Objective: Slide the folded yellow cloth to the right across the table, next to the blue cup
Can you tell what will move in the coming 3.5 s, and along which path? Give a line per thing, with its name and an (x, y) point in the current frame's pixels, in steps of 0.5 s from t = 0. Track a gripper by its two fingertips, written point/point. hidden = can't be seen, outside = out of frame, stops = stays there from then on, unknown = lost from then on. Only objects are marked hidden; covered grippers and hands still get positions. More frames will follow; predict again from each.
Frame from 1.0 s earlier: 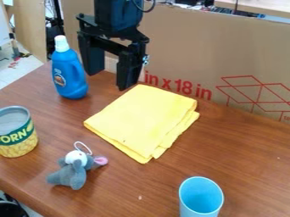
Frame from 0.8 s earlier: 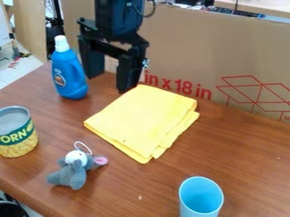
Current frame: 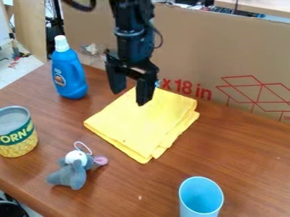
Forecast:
folded yellow cloth: (143, 121) (143, 121) (143, 121) (165, 125) (191, 137) (216, 149) (221, 152) (221, 152)
black robot gripper: (119, 92)/(143, 104) (118, 101)/(140, 112) (116, 119)/(137, 130) (137, 122)/(160, 132) (157, 126)/(184, 136) (178, 131)/(208, 141) (144, 102)/(173, 115) (105, 73)/(133, 88)

